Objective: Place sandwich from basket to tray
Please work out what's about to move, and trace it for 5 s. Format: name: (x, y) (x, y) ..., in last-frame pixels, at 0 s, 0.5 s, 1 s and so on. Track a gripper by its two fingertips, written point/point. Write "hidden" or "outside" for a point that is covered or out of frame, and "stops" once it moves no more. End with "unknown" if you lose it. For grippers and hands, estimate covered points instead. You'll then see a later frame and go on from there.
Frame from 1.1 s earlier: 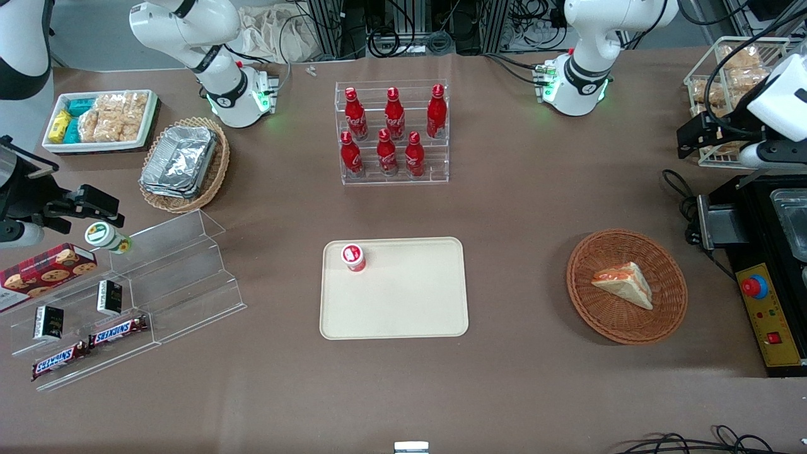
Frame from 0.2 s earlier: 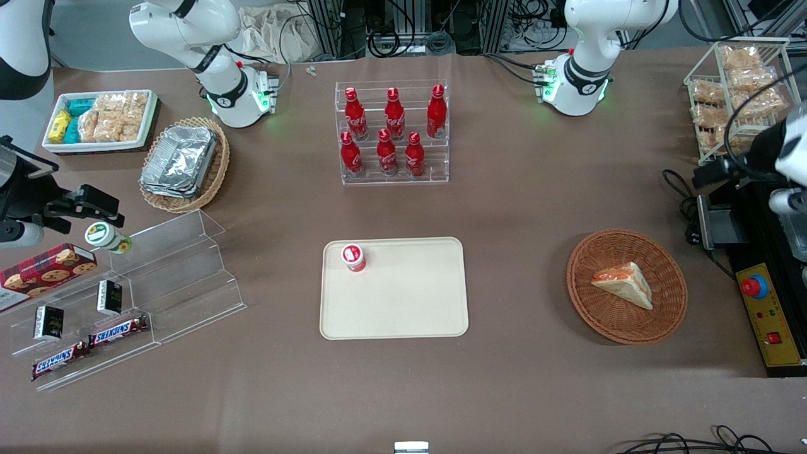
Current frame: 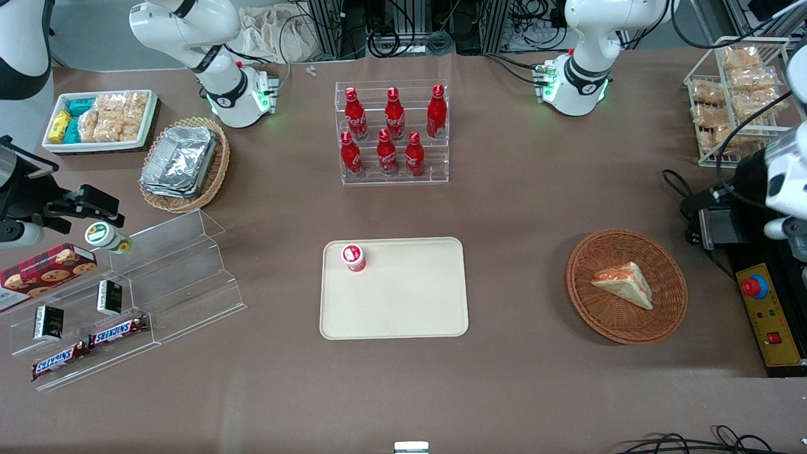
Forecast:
triangular sandwich: (625, 284) (625, 284) (625, 284) (625, 284) (626, 284) (632, 278) (636, 256) (564, 266) (492, 277) (445, 284) (445, 284)
gripper: (687, 210)/(727, 194) (651, 254)/(676, 229) (637, 279)/(657, 252) (625, 286)/(643, 259) (622, 288)/(637, 264) (634, 281)/(641, 270) (626, 244)/(633, 241) (515, 232)/(524, 231) (452, 251)/(459, 252) (440, 273)/(452, 275) (437, 280)/(474, 285)

